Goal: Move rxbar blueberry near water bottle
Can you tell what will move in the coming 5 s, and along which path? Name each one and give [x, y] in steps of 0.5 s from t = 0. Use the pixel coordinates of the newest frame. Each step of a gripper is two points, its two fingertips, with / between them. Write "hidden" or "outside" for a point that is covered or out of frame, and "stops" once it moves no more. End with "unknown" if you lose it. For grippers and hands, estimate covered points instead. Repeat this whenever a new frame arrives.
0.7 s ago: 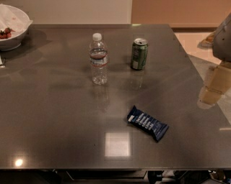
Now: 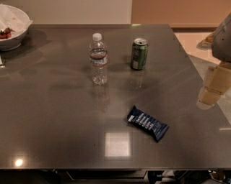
dark blue snack bar: [148, 123] [148, 123] [148, 123] [148, 123] [148, 123] [148, 123] [148, 127] [148, 130] [148, 129] [138, 114] [127, 100]
robot gripper: [203, 107]/[198, 46] [193, 111]/[187, 53] [182, 120]/[176, 63] [172, 133]/[166, 75] [164, 143]/[157, 86] [157, 151]/[150, 95] [151, 148]/[146, 109] [148, 141]/[145, 120] [148, 137]/[145, 122] [137, 121]/[136, 108] [126, 106]/[126, 94]

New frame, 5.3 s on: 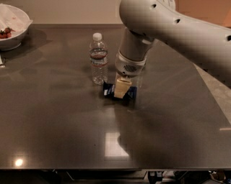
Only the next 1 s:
robot gripper: [118, 97]/[119, 86] [116, 93]/[117, 82] [117, 92]/[118, 81]

